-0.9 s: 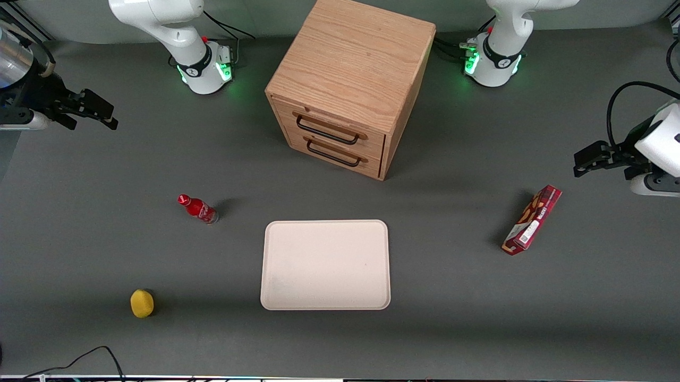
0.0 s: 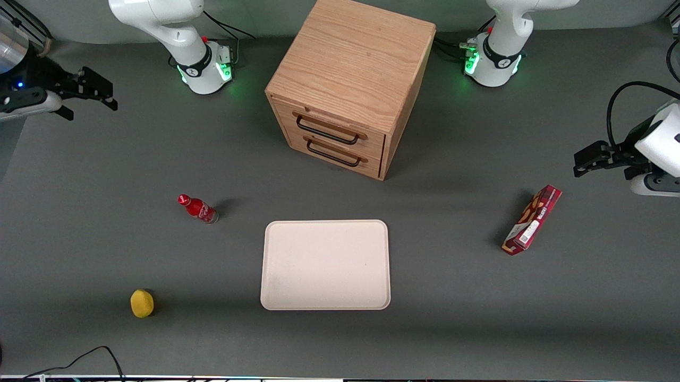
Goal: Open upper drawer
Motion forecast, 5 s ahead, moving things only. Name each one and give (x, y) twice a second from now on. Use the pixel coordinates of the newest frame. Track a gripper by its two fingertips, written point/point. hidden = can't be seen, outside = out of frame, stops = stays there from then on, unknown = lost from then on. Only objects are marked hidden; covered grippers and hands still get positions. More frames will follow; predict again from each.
wooden upper drawer with black handle: (346, 86) (346, 86) (346, 86) (346, 86) (346, 86) (343, 94) (334, 115) (320, 145) (309, 170) stops
gripper: (75, 116)/(116, 107) (167, 114)/(196, 83) (257, 137)/(276, 104) (296, 162)/(314, 132) (308, 155)/(325, 126) (311, 163)/(327, 135) (293, 196)/(312, 168) (270, 230)/(290, 202) (239, 257)/(261, 228) (187, 201)/(222, 169) (84, 159)/(129, 145)

